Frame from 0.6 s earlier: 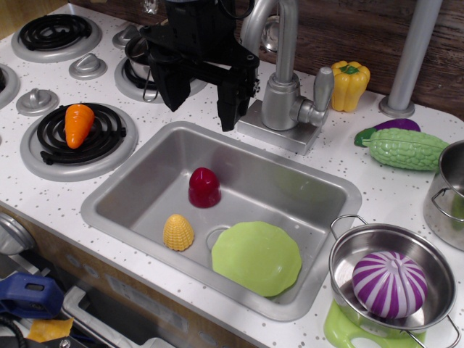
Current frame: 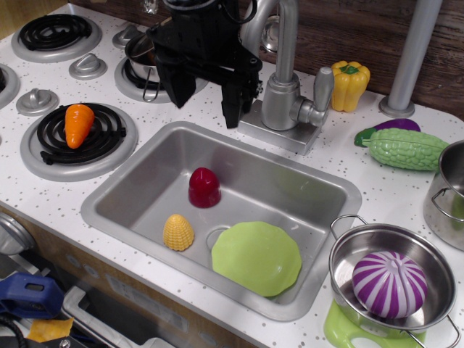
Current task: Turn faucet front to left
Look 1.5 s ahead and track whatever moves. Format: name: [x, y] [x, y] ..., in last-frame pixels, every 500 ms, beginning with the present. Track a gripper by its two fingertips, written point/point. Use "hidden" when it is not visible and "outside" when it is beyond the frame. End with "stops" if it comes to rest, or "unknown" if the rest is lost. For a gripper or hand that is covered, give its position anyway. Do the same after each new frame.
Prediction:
grey faucet spout: [271, 30] [275, 29] [280, 27] [283, 26]
black robot gripper: [179, 107]/[231, 128] [188, 93]/[232, 109] [196, 80]/[232, 91] [198, 65]/[222, 74]

